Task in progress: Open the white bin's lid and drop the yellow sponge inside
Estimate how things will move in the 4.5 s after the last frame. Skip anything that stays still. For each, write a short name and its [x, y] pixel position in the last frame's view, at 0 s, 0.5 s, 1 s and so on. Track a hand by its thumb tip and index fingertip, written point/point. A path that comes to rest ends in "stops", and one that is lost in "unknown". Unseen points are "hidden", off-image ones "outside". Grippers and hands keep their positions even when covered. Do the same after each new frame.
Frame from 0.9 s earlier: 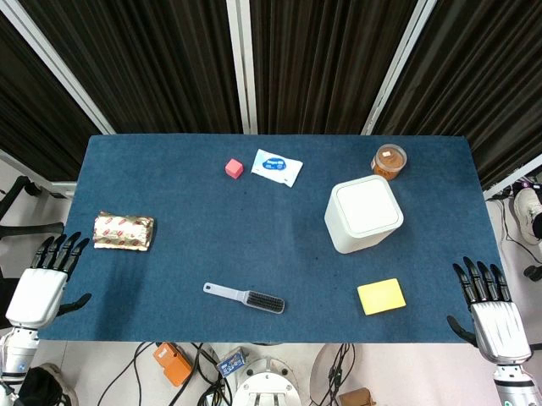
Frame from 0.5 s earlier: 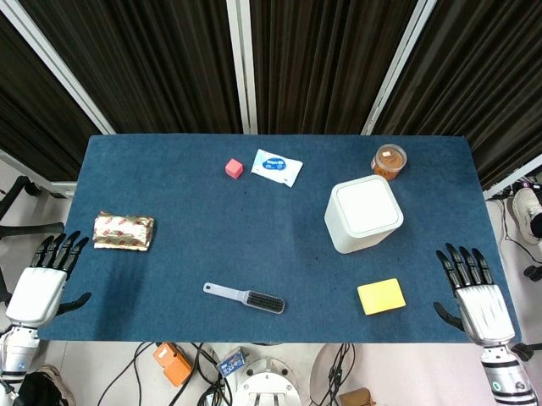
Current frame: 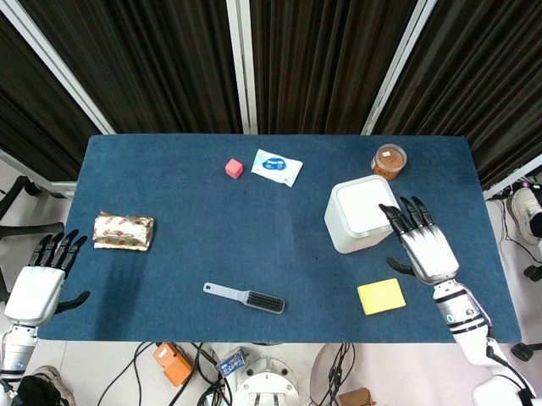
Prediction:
yellow sponge: [381, 296] [381, 296] [381, 296] [381, 296] [381, 296] [391, 277] [394, 231] [367, 205] [354, 221] [351, 224]
right robot hand: [387, 259]/[379, 205] [384, 263]/[375, 209] [391, 277]/[384, 224] [406, 327]/[384, 278] [391, 321]/[369, 275] [398, 296]/[387, 258] [399, 250]/[394, 213] [374, 222]/[370, 175] [397, 247]/[394, 195] [462, 307]/[473, 256]

